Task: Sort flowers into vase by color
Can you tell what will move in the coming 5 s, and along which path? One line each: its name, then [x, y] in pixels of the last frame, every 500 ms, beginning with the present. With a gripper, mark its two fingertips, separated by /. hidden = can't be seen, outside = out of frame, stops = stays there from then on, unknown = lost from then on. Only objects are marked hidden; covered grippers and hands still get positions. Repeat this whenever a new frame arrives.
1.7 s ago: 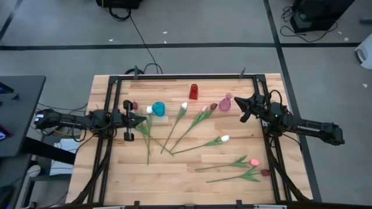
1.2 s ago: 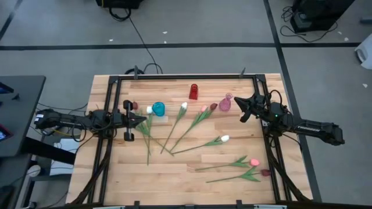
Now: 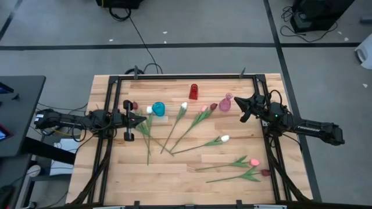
robot's left gripper: [146, 118]/[147, 119] [146, 119]/[146, 119] [145, 117]/[145, 117] [146, 106]/[146, 106] [160, 104]/[160, 105] [171, 108]/[172, 110] [173, 112]/[175, 116] [181, 118]/[183, 121] [199, 115]/[201, 119] [207, 126]/[208, 130] [205, 141]/[205, 145]
robot's right gripper: [234, 98]/[234, 98] [234, 98]/[234, 98] [235, 96]/[236, 96] [236, 96]/[236, 95] [230, 98]/[230, 97] [223, 102]/[224, 97] [222, 99]/[223, 94] [221, 98]/[223, 92] [230, 95]/[232, 90] stops

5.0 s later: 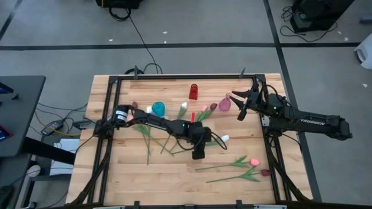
white tulip: [206, 143] [206, 139] [206, 131] [212, 113] [222, 95] [231, 82] [236, 70] [241, 71] [240, 77] [241, 85] [240, 88]
pink tulip: [192, 125] [191, 123] [189, 120] [188, 118] stops
robot's left gripper: [205, 141]/[205, 145] [204, 143]/[205, 147] [202, 141]/[202, 141] [213, 110]/[213, 110] [218, 97]/[218, 97] [229, 85]/[229, 85] [233, 75]/[233, 75] [238, 75]/[238, 75] [238, 81]/[238, 81] [238, 91]/[238, 92] [234, 89]/[234, 93]
robot's right gripper: [229, 97]/[232, 92] [229, 97]/[231, 92] [229, 97]/[232, 92] [231, 96]/[234, 92] [243, 95]/[246, 90] [246, 103]/[247, 97] stops

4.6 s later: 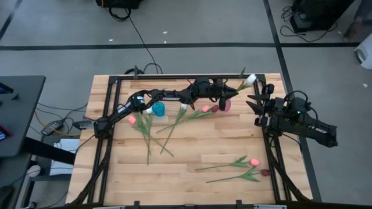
blue vase: [159, 109] [159, 109] [159, 109] [159, 109] [159, 109] [157, 109] [155, 111] [153, 114] [152, 117] [153, 121] [153, 124]
robot's left gripper: [238, 90]/[238, 93] [232, 90]/[232, 95] [216, 108]/[215, 113] [205, 120]/[204, 125] [182, 113]/[184, 118] [178, 113]/[180, 117] [174, 120]/[177, 123] [176, 125]/[178, 128] [173, 119]/[175, 123] [162, 120]/[163, 125] [157, 129]/[155, 135]

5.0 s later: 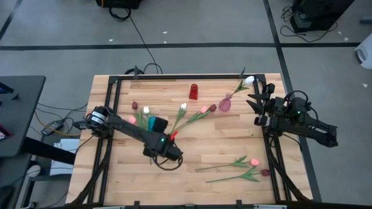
blue vase: [153, 124] [153, 125] [152, 126] [153, 125] [153, 125] [153, 125] [153, 125] [153, 123] [152, 122] [156, 121] [165, 110]
robot's left gripper: [157, 129]/[155, 135] [155, 117]/[145, 121] [164, 103]/[157, 112] [159, 116]/[155, 127] [155, 126]/[145, 130] [162, 137]/[153, 139] [159, 137]/[150, 139] [156, 134]/[148, 135] [155, 130]/[149, 131] [159, 130]/[153, 131] [172, 116]/[169, 120]

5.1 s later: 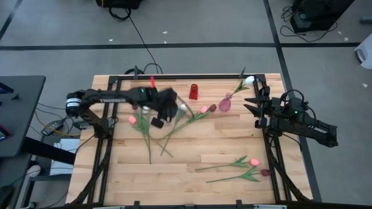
white tulip: [176, 124] [176, 124] [176, 124] [176, 124] [176, 124] [176, 124] [176, 124] [175, 124] [173, 124] [183, 117] [197, 94]
blue vase: [167, 107] [173, 98] [169, 93] [168, 95] [167, 95] [167, 95] [167, 95] [167, 95] [167, 95] [167, 95] hidden
dark red tulip: [192, 120] [192, 120] [192, 120] [192, 120] [192, 120] [192, 120] [192, 120] [192, 120] [192, 120] [201, 126] [201, 126]
pink tulip: [188, 121] [188, 121] [188, 121] [188, 121] [188, 121] [188, 121] [188, 121] [188, 121] [188, 121] [198, 138] [199, 140]
robot's left gripper: [174, 110]/[172, 115] [181, 94]/[180, 99] [169, 88]/[172, 91] [168, 88]/[171, 92] [168, 83]/[172, 93] [173, 113]/[177, 120] [173, 119]/[176, 124] [173, 121]/[177, 125] [174, 125]/[174, 125] [183, 116]/[183, 117] [198, 96]/[198, 96]

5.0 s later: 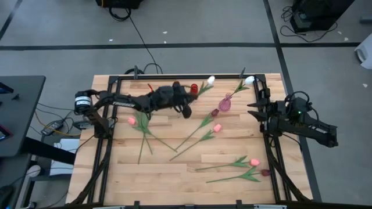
white tulip: [197, 94] [222, 81] [229, 71] [234, 69] [236, 77] [237, 85] stops
robot's left gripper: [198, 96]/[198, 96] [221, 83]/[221, 83] [229, 73]/[229, 73] [233, 74]/[233, 74] [235, 82]/[235, 82] [234, 89]/[234, 90] [228, 86]/[229, 91] [205, 109]/[206, 114] [198, 122]/[199, 128] [198, 125]/[199, 129] [197, 124]/[197, 124]

